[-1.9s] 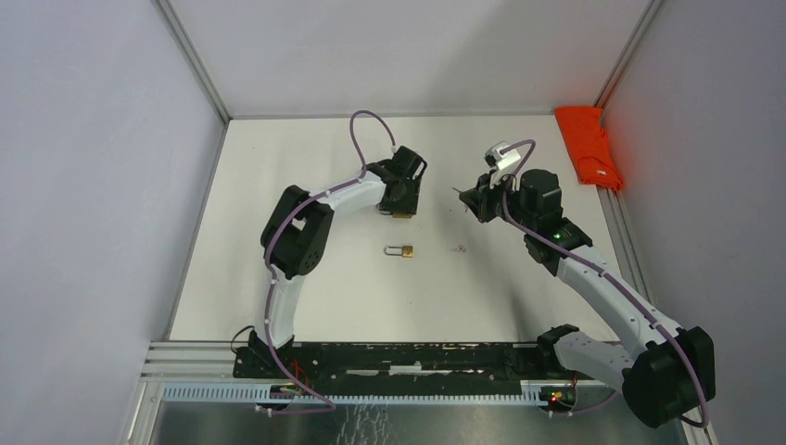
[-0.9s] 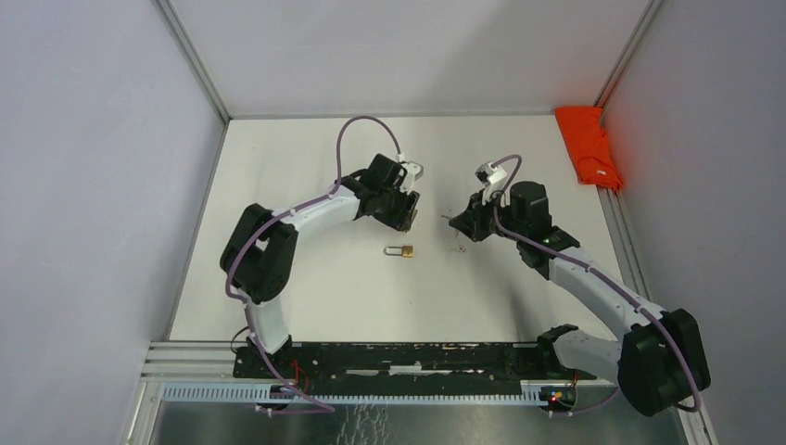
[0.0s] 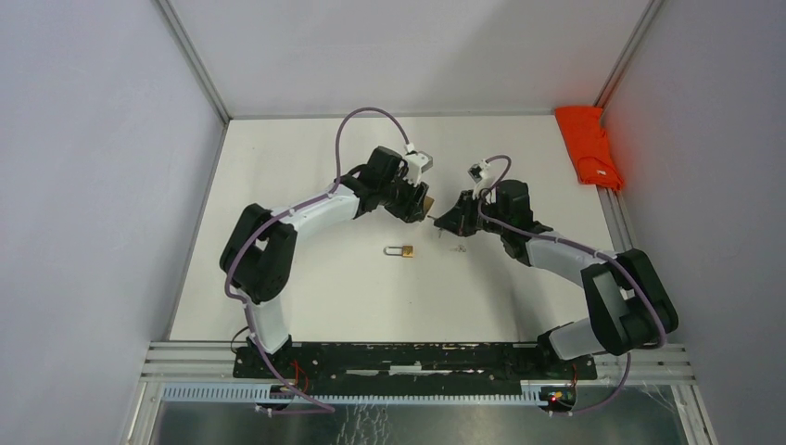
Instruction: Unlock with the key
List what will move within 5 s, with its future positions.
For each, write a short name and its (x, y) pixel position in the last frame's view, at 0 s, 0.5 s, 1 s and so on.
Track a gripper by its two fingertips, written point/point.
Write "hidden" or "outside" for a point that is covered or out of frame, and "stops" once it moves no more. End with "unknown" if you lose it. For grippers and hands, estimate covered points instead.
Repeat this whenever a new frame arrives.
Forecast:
silver keys on ring: (437, 225) (440, 219) (441, 216) (440, 214) (440, 213) (438, 212) (436, 211) (434, 208) (431, 206) stops
robot's right gripper: (436, 222)/(437, 222) (437, 216)/(437, 216) (439, 211)/(439, 211) (438, 210)/(438, 210) (438, 209)/(438, 209) (437, 209)/(437, 209) (433, 207)/(434, 207) (431, 206)/(431, 206) (428, 202)/(428, 202) (421, 199)/(421, 200) (418, 199)/(429, 199)

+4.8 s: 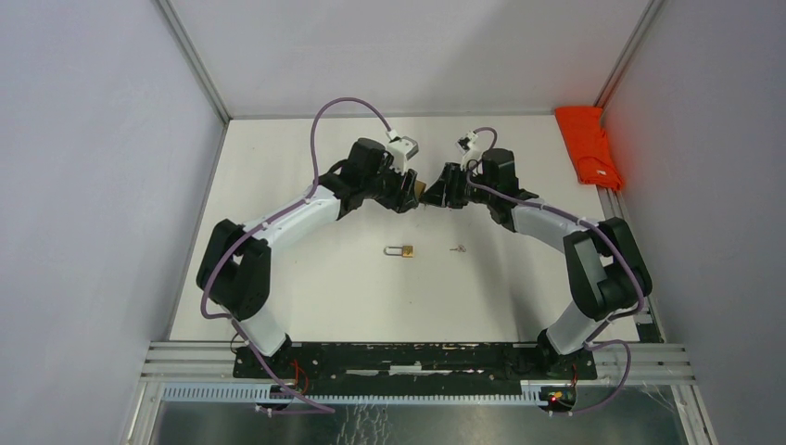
large brass padlock: (411, 187) (417, 190) (430, 200) (426, 196) (421, 191) (419, 189) (417, 191) (415, 192) (415, 190) stops
silver keys on ring: (425, 203) (431, 207) (441, 219) (438, 213) (434, 205) (432, 203) (430, 204) (428, 206) stops
robot's left gripper: (407, 196)/(419, 204) (415, 200)/(427, 208) (423, 209)/(434, 219) (418, 197)/(431, 205) (412, 197)/(426, 204) (412, 196)/(426, 204) (411, 197)/(426, 204) (408, 200)/(422, 207) (408, 198)/(422, 206) stops
robot's right gripper: (418, 199)/(426, 199) (421, 191)/(432, 190) (433, 180)/(446, 176) (457, 188)/(462, 186) (438, 197)/(441, 197) (434, 196)/(438, 195) (433, 198)/(436, 197) (430, 198)/(430, 198) stops

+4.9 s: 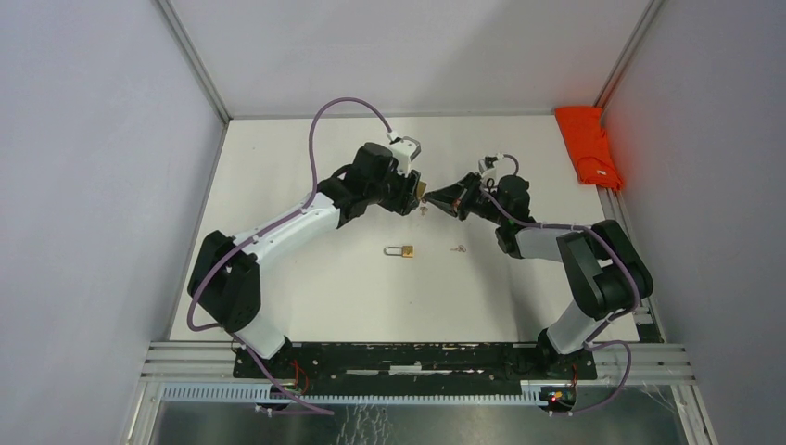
large brass padlock: (411, 187) (411, 185) (410, 183) (408, 197) (405, 213) (403, 218) (401, 217) (398, 214) stops
silver keys on ring: (424, 204) (423, 203) (423, 202) (422, 212) (422, 225) (422, 228) (421, 227) (420, 222) stops
robot's left gripper: (403, 194)/(418, 202) (405, 190)/(419, 198) (405, 187)/(419, 194) (400, 197)/(415, 204) (401, 220)/(414, 225) (398, 219)/(412, 224) (398, 221)/(412, 226) (398, 218)/(414, 223) (389, 208)/(407, 213) (370, 192)/(389, 195) (384, 189)/(392, 191)
robot's right gripper: (425, 197)/(425, 197) (426, 197)/(426, 197) (424, 192)/(424, 192) (418, 200)/(418, 200) (418, 220)/(418, 220) (417, 220)/(417, 220) (418, 221)/(418, 221) (418, 219)/(418, 219) (416, 210)/(416, 210) stops

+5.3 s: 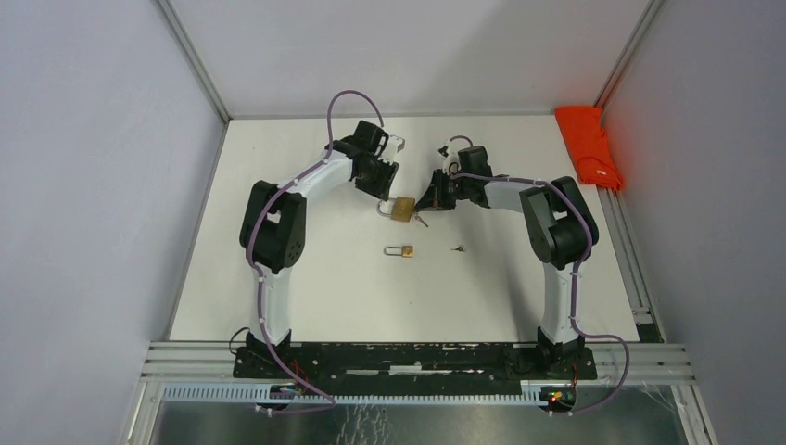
robot's left gripper: (378, 195)/(388, 200) (382, 204)/(390, 209) (384, 200)/(391, 206) (389, 198)/(393, 201) (394, 194)/(399, 198) (404, 194)/(407, 198) (402, 196)/(407, 200) (377, 171)/(386, 173) (349, 139)/(360, 139) (346, 148)/(357, 148) (346, 150)/(357, 149)
robot's right gripper: (417, 208)/(417, 208) (418, 208)/(418, 208) (414, 204)/(414, 204) (414, 204)/(414, 204) (415, 203)/(415, 203) (417, 201)/(417, 201) (416, 205)/(417, 205) (414, 201)/(423, 199) (388, 212)/(399, 207) (395, 230)/(402, 227) (411, 226)/(419, 221)

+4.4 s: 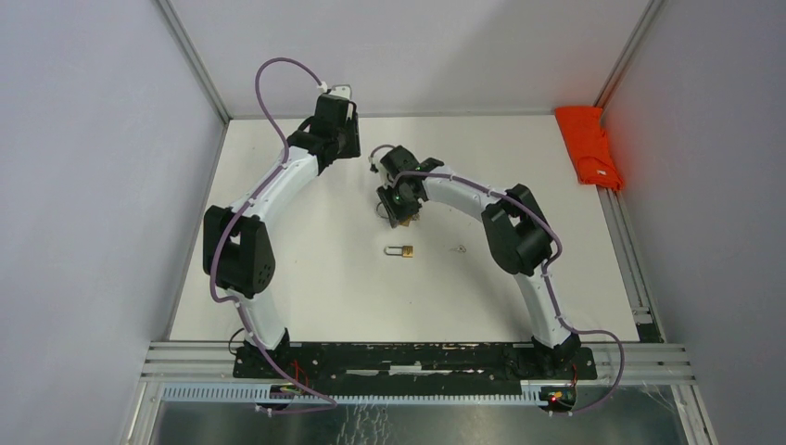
large brass padlock: (395, 213) (395, 213) (394, 213) (394, 212) (394, 211) (388, 203) (385, 193) stops
silver keys on ring: (415, 218) hidden hidden (416, 211) hidden (402, 216) (395, 209) (394, 207) (394, 208) (397, 205) (403, 203)
robot's left gripper: (346, 148)/(357, 148) (346, 149)/(357, 148) (346, 150)/(357, 150) (346, 150)/(357, 150) (342, 157)/(358, 156) (342, 158)/(359, 158) (340, 159)/(358, 158) (353, 185)/(367, 181) (366, 179)/(378, 175) (368, 181)/(379, 181) (363, 200)/(368, 200)
robot's right gripper: (394, 224)/(400, 221) (408, 228)/(415, 223) (407, 226)/(421, 219) (390, 211)/(407, 206) (396, 216)/(415, 211) (403, 218)/(411, 216) (407, 213)/(422, 210) (387, 193)/(407, 188) (403, 205)/(421, 202) (416, 199)/(434, 196) (421, 198)/(439, 196)

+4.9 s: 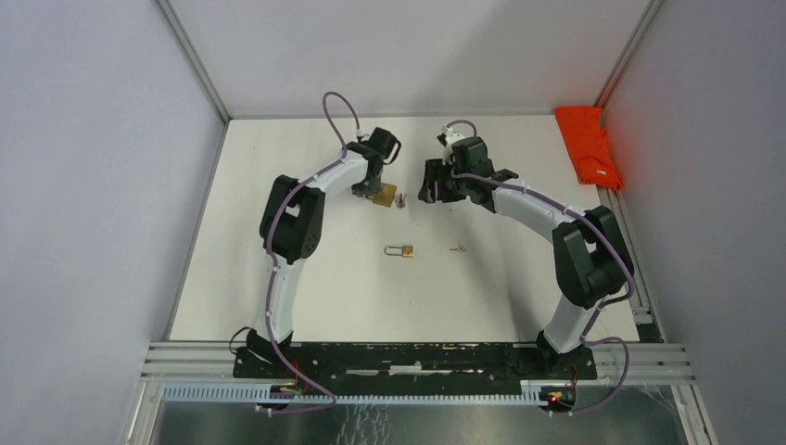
large brass padlock: (379, 193) (391, 208) (400, 221) (400, 221) (404, 216) stops
silver keys on ring: (402, 200) (409, 218) (416, 235) (414, 237) (422, 227) (428, 219) stops
robot's left gripper: (361, 196)/(366, 196) (378, 208)/(381, 208) (385, 215)/(386, 215) (386, 215)/(386, 215) (387, 213)/(387, 213) (391, 213)/(392, 213) (366, 179)/(376, 178) (356, 186)/(366, 185) (349, 186)/(357, 184) (350, 189)/(359, 188) (352, 194)/(362, 192)
robot's right gripper: (421, 195)/(439, 193) (422, 204)/(440, 201) (418, 221)/(421, 220) (412, 242)/(413, 242) (415, 229)/(416, 229) (423, 214)/(428, 213) (405, 211)/(419, 207) (393, 210)/(411, 207) (407, 218)/(426, 215) (401, 221)/(420, 221) (395, 210)/(410, 211)

